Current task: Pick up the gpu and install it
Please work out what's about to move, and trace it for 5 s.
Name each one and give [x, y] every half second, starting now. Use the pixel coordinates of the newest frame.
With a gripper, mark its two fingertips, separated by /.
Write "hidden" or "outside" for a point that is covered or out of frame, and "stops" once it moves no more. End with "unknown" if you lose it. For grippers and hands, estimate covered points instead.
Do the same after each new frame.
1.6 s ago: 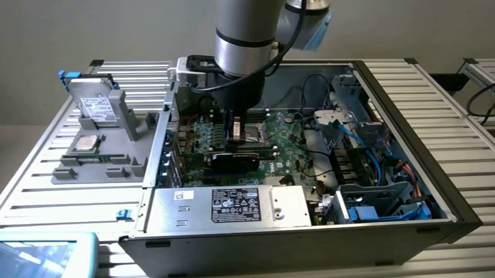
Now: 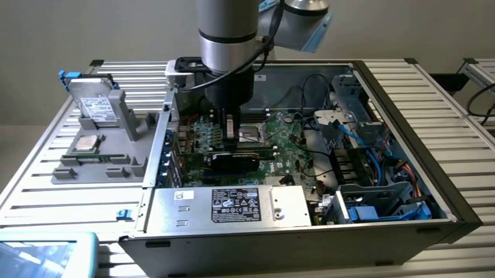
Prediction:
gripper: [230, 149]/[231, 149] [228, 149]/[228, 149] [226, 149]/[226, 150] [222, 149]/[222, 150] [220, 150]/[220, 150] [218, 150]/[218, 151] [218, 151]/[218, 151] [217, 151]/[217, 152] stops

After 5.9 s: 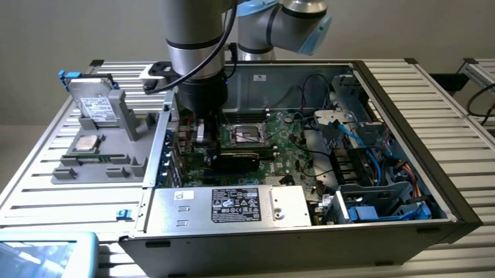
gripper: [215, 153]/[215, 154] [213, 153]/[213, 154] [213, 154]/[213, 155] [213, 155]/[213, 156] [216, 151]/[216, 152] [226, 150]/[225, 151] stops

